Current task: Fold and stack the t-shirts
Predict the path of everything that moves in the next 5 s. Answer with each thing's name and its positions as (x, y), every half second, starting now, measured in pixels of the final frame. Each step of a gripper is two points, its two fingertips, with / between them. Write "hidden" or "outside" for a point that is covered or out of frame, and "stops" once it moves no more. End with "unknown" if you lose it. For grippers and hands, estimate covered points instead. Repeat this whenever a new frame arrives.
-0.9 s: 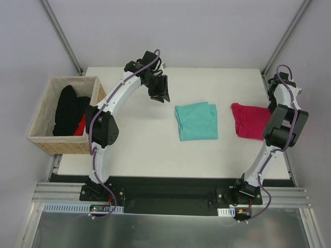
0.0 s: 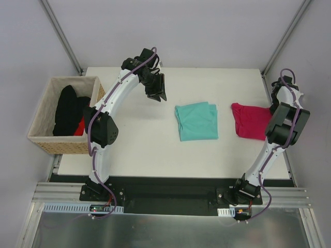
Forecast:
robot's right gripper: (278, 121)/(279, 122) (281, 123)/(282, 124) (283, 122)/(284, 123) (281, 125)/(281, 126) (285, 122)/(285, 122) (283, 119)/(284, 120) (281, 122)/(282, 122) (279, 116)/(280, 116) (285, 114)/(286, 115) (285, 117)/(289, 119) (279, 128)/(283, 131)

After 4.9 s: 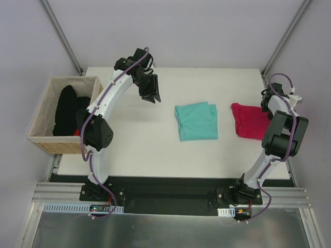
robot's left gripper: (156, 102)/(160, 101) (156, 102)/(160, 101) (156, 103)/(160, 102) (154, 106)/(159, 105) (145, 103)/(149, 103) (125, 95)/(145, 94) (119, 89)/(140, 88) (115, 87)/(136, 85) (117, 90)/(138, 88) stops
robot's right gripper: (280, 125)/(284, 128) (278, 129)/(281, 132) (277, 128)/(279, 131) (262, 111)/(266, 114) (223, 101)/(228, 102) (209, 98)/(216, 98) (200, 94)/(215, 92) (197, 94)/(215, 91) (200, 96)/(218, 92) (200, 97)/(218, 93) (200, 99)/(219, 95)

